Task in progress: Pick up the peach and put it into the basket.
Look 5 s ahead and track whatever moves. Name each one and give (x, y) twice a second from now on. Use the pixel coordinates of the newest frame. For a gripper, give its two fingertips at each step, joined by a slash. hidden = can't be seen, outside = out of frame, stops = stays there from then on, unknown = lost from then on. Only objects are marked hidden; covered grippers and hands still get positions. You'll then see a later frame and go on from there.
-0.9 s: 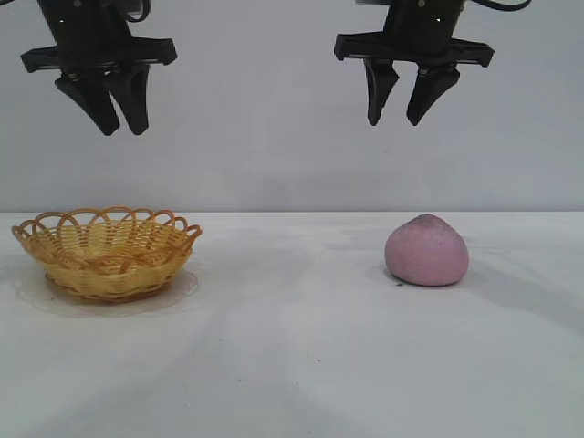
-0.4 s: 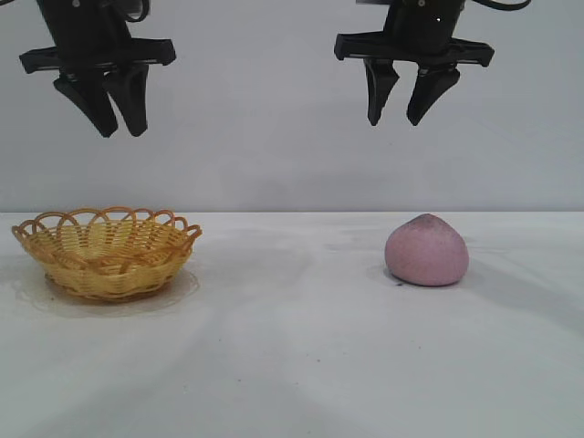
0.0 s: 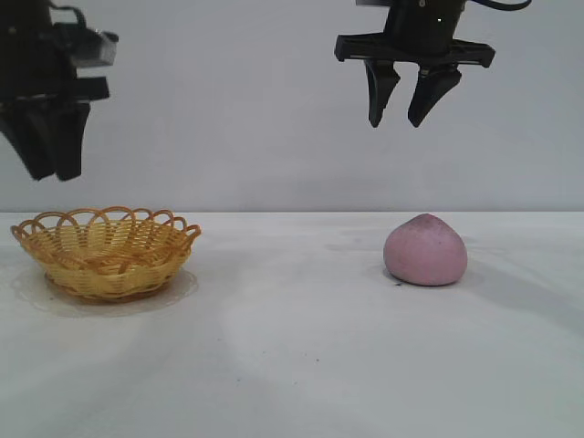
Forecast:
yellow woven basket: (107, 254) (137, 247) (199, 218) (242, 235) (245, 263) stops
robot's left gripper: (53, 184)/(69, 186) (84, 259)/(92, 258) (156, 206)/(156, 206) (171, 263)/(171, 263) (159, 290)/(191, 269) (156, 214)/(190, 192) (54, 216)/(88, 212) outside outside outside outside
robot's right gripper: (378, 132)/(405, 132) (378, 133)/(406, 133) (400, 140)/(428, 139) (401, 136)/(430, 135) (398, 135)/(427, 135) (397, 135)/(426, 135) (396, 135)/(424, 135) stops

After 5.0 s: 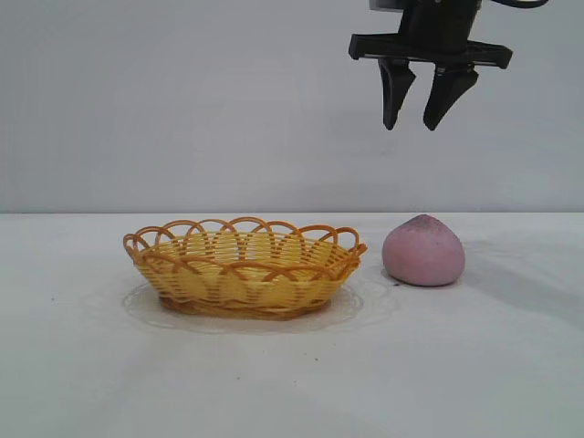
pink peach: (425, 251) (425, 251) (425, 251) (391, 193) (270, 183) (262, 242) (263, 250) stops
robot's right gripper: (392, 135)/(420, 136) (403, 146)/(432, 146) (414, 212)/(446, 214) (381, 188)/(381, 188) (261, 162)/(261, 162) (238, 215)/(267, 217) (333, 130)/(368, 134) (549, 152)/outside outside outside outside

